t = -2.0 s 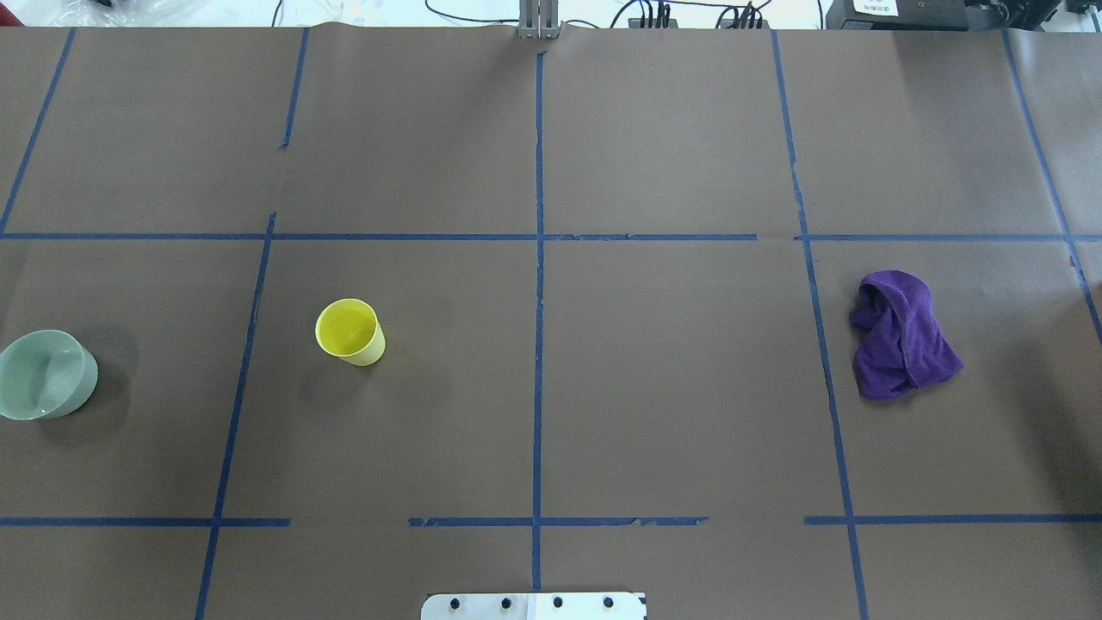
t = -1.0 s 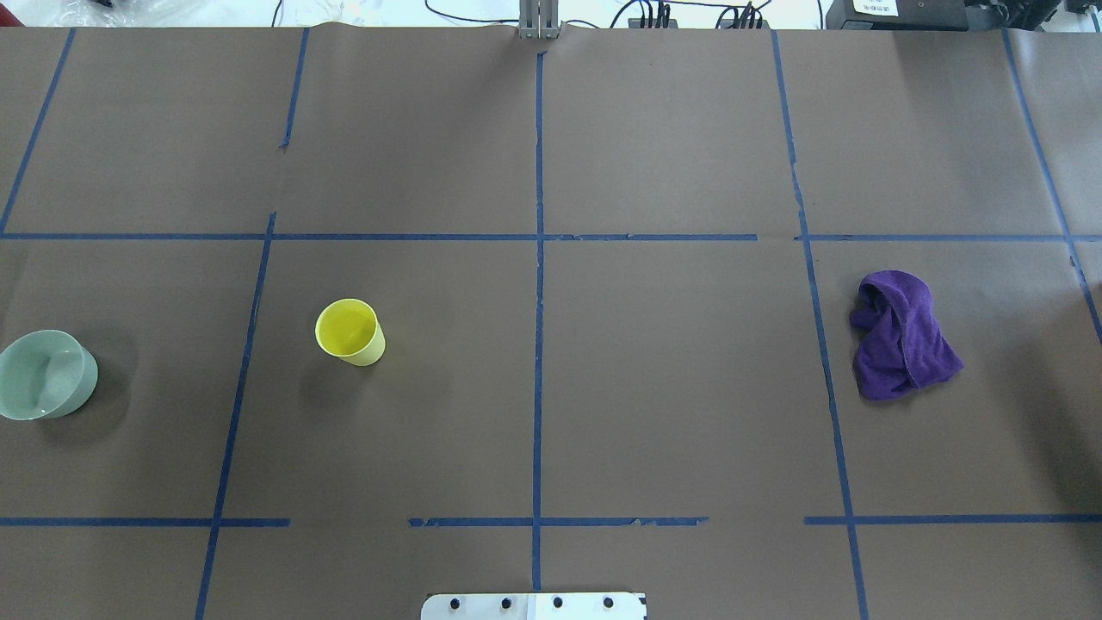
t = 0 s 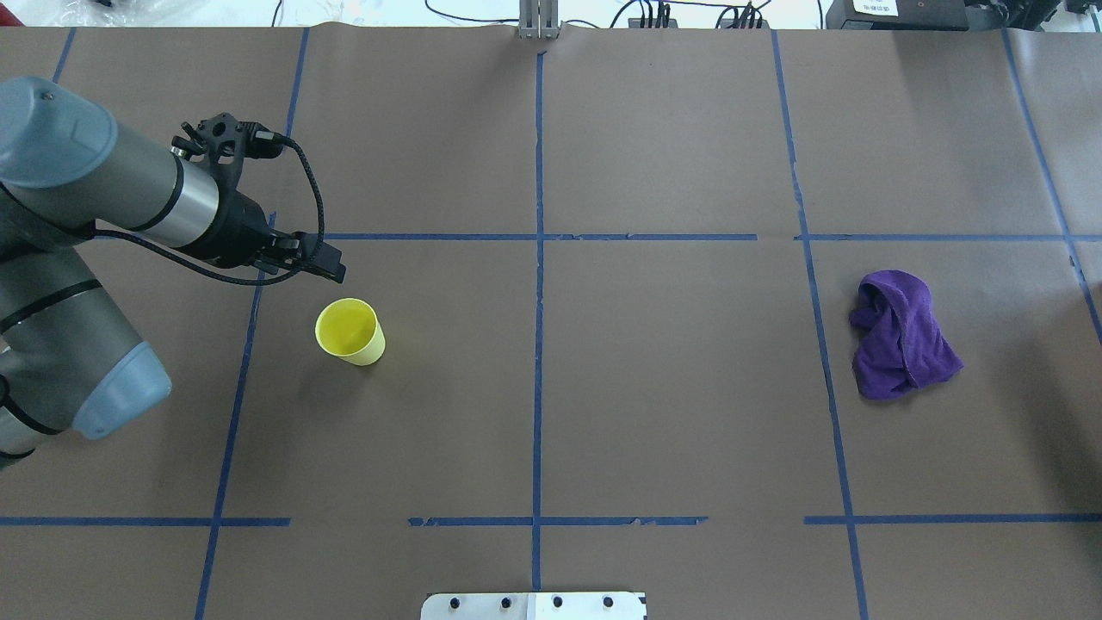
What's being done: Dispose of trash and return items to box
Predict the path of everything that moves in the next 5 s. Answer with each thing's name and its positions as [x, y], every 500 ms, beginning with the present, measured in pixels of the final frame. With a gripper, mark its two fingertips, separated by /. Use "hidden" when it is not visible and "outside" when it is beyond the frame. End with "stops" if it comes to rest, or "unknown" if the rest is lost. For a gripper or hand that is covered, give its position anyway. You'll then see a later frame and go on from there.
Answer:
yellow cup: [350, 332] [350, 332] [350, 332] [345, 330] [341, 327] [85, 253] hidden hidden hidden hidden hidden
robot's left gripper: [314, 282]/[367, 289] [313, 310]/[367, 318] [334, 341]/[382, 350] [358, 348]/[373, 352] [303, 297]/[305, 297] [112, 259]/[114, 259] outside outside outside outside outside

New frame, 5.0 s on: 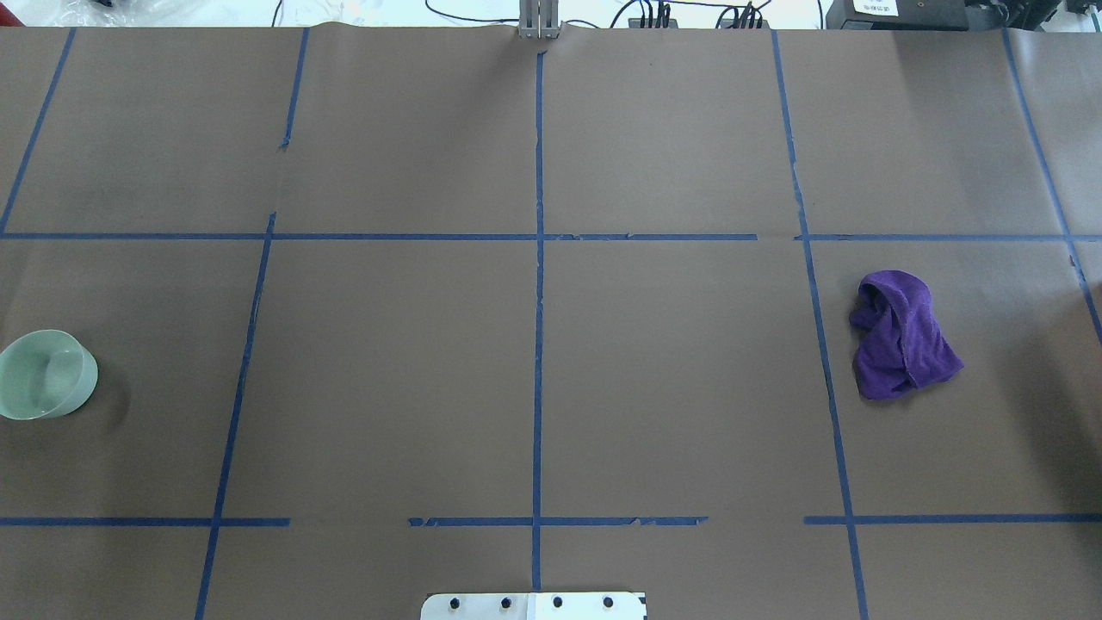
purple cloth: [902, 336] [902, 336] [902, 336] [901, 335] [899, 332] [943, 299] [1071, 236] hidden hidden hidden hidden
robot's left gripper: outside outside outside outside outside/[2, 256] outside/[18, 273] outside/[40, 293] [10, 299]/[59, 322] [23, 336]/[68, 363] [35, 352]/[75, 380] [66, 361]/[98, 385]
robot's right gripper: outside outside [1050, 292]/outside [896, 322]/[952, 320] [874, 309]/[919, 309] [968, 272]/[975, 272] outside outside outside outside [1050, 246]/outside

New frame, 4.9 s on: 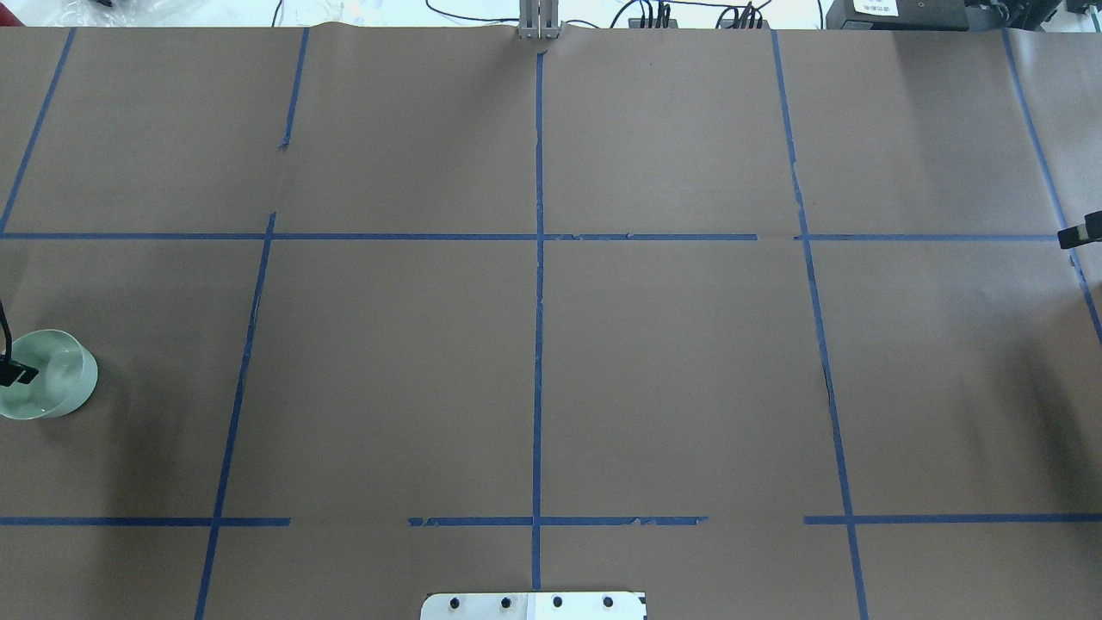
robot's left gripper: [57, 359]/[93, 386] [88, 370]/[94, 376] [33, 327]/[34, 328] outside outside outside outside outside outside/[9, 229] [14, 248]/[66, 265] [11, 251]/[57, 266]
robot's right gripper: [1071, 242]/outside [1036, 250]/[1092, 249] [1032, 253]/[1086, 253] [1024, 259]/[1079, 259] [1026, 261]/[1080, 261] [1029, 265]/[1084, 266] [1028, 265]/[1083, 266] [1015, 255]/[1074, 260] [1039, 263]/[1100, 263] [1076, 266]/outside outside

